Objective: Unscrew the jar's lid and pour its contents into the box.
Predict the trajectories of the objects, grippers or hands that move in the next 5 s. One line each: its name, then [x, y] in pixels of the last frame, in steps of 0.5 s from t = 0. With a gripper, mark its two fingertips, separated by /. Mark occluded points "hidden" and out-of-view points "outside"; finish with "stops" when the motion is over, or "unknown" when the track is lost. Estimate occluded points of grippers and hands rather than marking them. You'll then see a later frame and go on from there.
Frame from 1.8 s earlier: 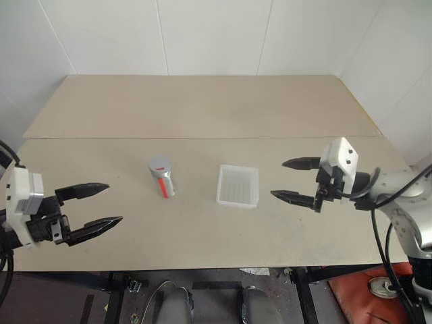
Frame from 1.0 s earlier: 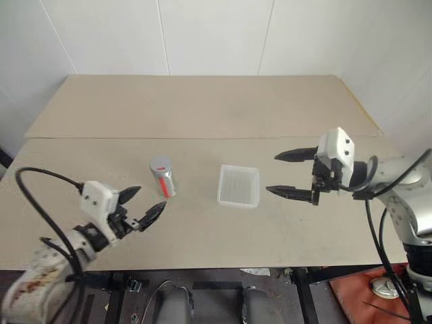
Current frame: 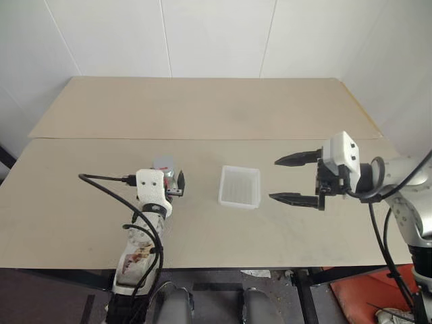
silver jar with red stripe: [166, 180] [174, 175] [182, 169] [192, 165] [200, 166] [198, 169] [195, 175] [188, 172] [186, 171] [179, 171] [175, 176]
grey lid with red mark: [163, 165] [172, 157] [180, 149] [190, 146] [198, 147] [196, 149] [193, 152] [185, 150] [182, 150] [175, 151] [171, 156]
left gripper: [151, 169]/[182, 170] [169, 163]/[190, 168] [188, 156]/[199, 165] [204, 154]/[209, 165] [211, 156]/[216, 168] [211, 159]/[214, 173] [209, 164]/[211, 181] [201, 161]/[204, 176] [201, 157]/[202, 173] [194, 158]/[195, 175] [192, 162]/[190, 180]
right gripper: [274, 163]/[269, 195] [252, 147]/[244, 180] [229, 132]/[219, 165] [208, 124]/[195, 155] [194, 128]/[180, 154] [186, 134]/[179, 159] [174, 141]/[181, 168] [185, 131]/[187, 163] [180, 129]/[171, 160] [183, 130]/[173, 160] [205, 121]/[193, 148]

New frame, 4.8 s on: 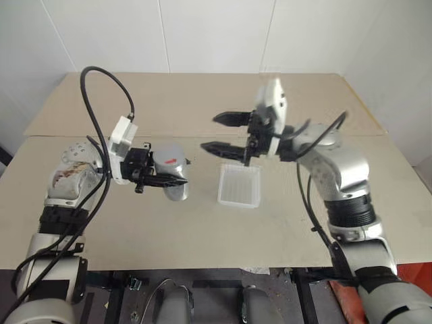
silver jar with red stripe: [173, 176] [177, 176] [182, 175] [183, 175] [181, 176] [181, 177] [182, 174] [178, 173] [176, 176] stops
grey lid with red mark: [169, 156] [173, 155] [178, 155] [179, 155] [177, 157] [176, 157] [178, 155] [173, 154] [171, 157] stops
left gripper: [190, 163]/[188, 181] [194, 162]/[193, 180] [198, 161]/[198, 178] [199, 162]/[199, 179] [196, 164]/[197, 180] [194, 165]/[196, 181] [198, 161]/[198, 178] [194, 159]/[192, 178] [193, 163]/[192, 180] stops
right gripper: [212, 119]/[200, 145] [194, 124]/[182, 153] [176, 130]/[165, 162] [171, 134]/[159, 168] [180, 132]/[169, 166] [184, 131]/[172, 165] [165, 132]/[150, 163] [185, 136]/[173, 168] [202, 131]/[190, 162] [183, 136]/[171, 169] [168, 141]/[157, 169]

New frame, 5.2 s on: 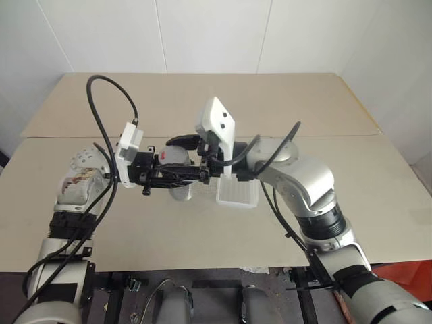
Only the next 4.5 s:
silver jar with red stripe: [178, 178] [180, 182] [183, 173] [194, 154] [213, 146] [234, 147] [229, 135] [202, 147] [190, 167] [187, 171]
grey lid with red mark: [173, 157] [191, 134] [248, 153] [285, 181] [287, 188] [288, 189] [287, 188] [285, 187] stops
left gripper: [194, 163]/[193, 182] [197, 170]/[195, 188] [198, 162]/[199, 179] [205, 141]/[209, 157] [224, 139]/[228, 149] [248, 149]/[251, 152] [243, 137]/[245, 129] [205, 140]/[216, 139] [183, 157]/[207, 169] [178, 166]/[206, 182]
right gripper: [165, 143]/[155, 168] [184, 120]/[172, 142] [245, 143]/[231, 155] [289, 168]/[269, 177] [286, 169]/[266, 182] [272, 167]/[256, 186] [264, 167]/[250, 188] [261, 167]/[248, 189] [257, 169]/[245, 192] [254, 171]/[242, 194]

